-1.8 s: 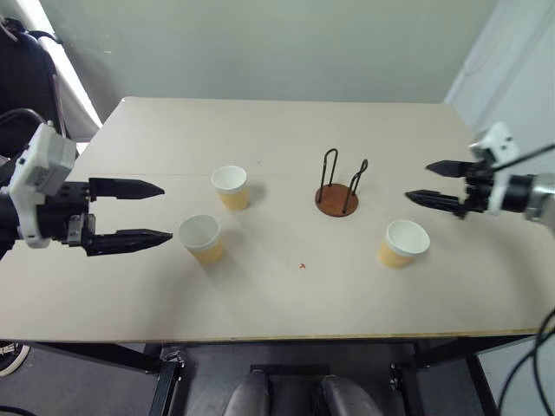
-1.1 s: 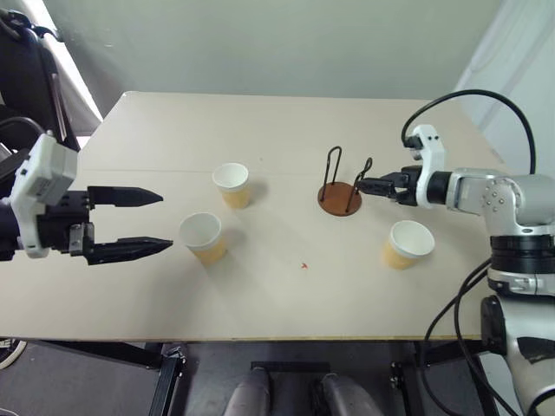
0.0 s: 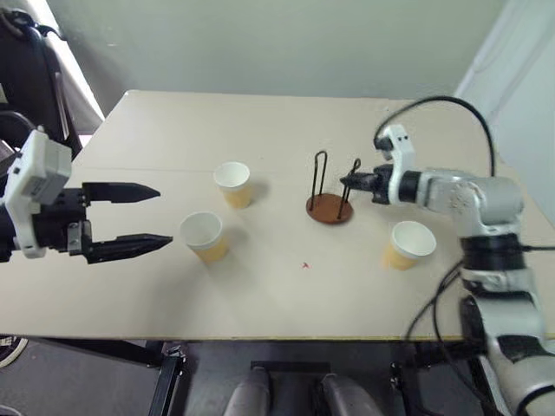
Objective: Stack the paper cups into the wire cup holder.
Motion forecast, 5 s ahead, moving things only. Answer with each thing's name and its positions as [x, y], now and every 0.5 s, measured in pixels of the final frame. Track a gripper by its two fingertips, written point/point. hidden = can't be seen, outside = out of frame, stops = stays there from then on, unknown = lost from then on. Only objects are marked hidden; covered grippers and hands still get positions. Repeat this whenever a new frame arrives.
wire cup holder with wooden base: [332, 193] [306, 249] [298, 257] stops
yellow and white paper cup: [410, 244] [402, 243] hidden [408, 244] [408, 245] [406, 246] [383, 194] [314, 194] [304, 222] [298, 249] [298, 249]
left gripper: [160, 194]/[173, 238] [164, 196]/[175, 240] [165, 196]/[175, 241] [184, 188]/[190, 235] [194, 192]/[198, 240] [199, 200]/[203, 248] [201, 203]/[206, 251] [199, 207]/[205, 254] [196, 210]/[204, 259] [194, 215]/[202, 262] [194, 221]/[201, 262]
right gripper: [346, 177]/[340, 180] [319, 234]/[316, 240] [316, 249]/[313, 267] [387, 199]/[380, 239] [404, 207]/[397, 240] [403, 234]/[398, 252] [390, 195]/[382, 207] [327, 193]/[321, 207] [315, 217]/[316, 231] [332, 197]/[340, 244] [415, 175]/[419, 218]

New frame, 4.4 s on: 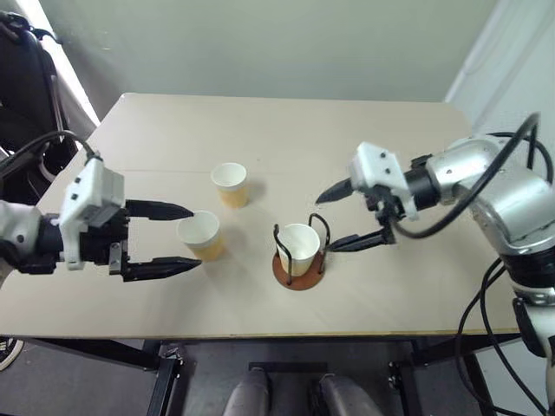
wire cup holder with wooden base: [301, 257] [301, 257] [301, 257] [304, 257] [310, 257] [312, 257] [312, 257] [312, 257] [318, 259] stops
yellow and white paper cup: [298, 249] [298, 249] [299, 249] [303, 249] [309, 249] [311, 250] [313, 250] [312, 250] [318, 253] [321, 253] [322, 253]
yellow and white paper cup: [201, 236] [201, 236] [203, 235] [213, 227] [279, 168] [313, 206] [316, 225] [314, 242] [319, 247] [323, 248] [324, 248]
yellow and white paper cup: [230, 185] [230, 185] [232, 185] [236, 184] [243, 185] [245, 185] [247, 185] [243, 185] [247, 186] [249, 186] [270, 177]
left gripper: [194, 214]/[202, 262] [194, 220]/[201, 262] [208, 227]/[212, 251] [220, 227]/[224, 237] [270, 166]/[282, 182] [310, 207]/[313, 221] [318, 222]/[312, 237] [322, 139]/[317, 183] [267, 138]/[275, 175] [260, 165]/[267, 192] [278, 170]/[284, 190]
right gripper: [316, 202]/[324, 249] [399, 180]/[403, 223] [434, 173]/[434, 214] [442, 176]/[440, 218] [446, 190]/[448, 238] [430, 220]/[433, 276] [436, 220]/[435, 276] [438, 215]/[435, 272] [435, 213]/[432, 268] stops

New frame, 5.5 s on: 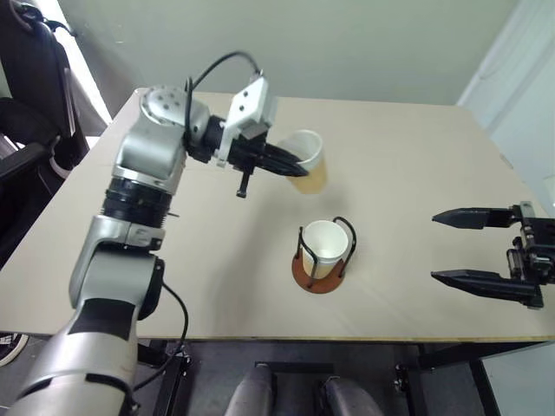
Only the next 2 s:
yellow and white paper cup: [304, 161] [326, 195] [327, 225] [323, 237] [321, 239]
left gripper: [303, 160]/[309, 174] [323, 197]/[326, 210] [325, 230]/[325, 241] [342, 212]/[324, 248] [253, 191]/[260, 222]
right gripper: [432, 218]/[430, 274] [434, 221]/[431, 276] [436, 222]/[430, 277] [433, 218]/[427, 272] [443, 224]/[433, 266]

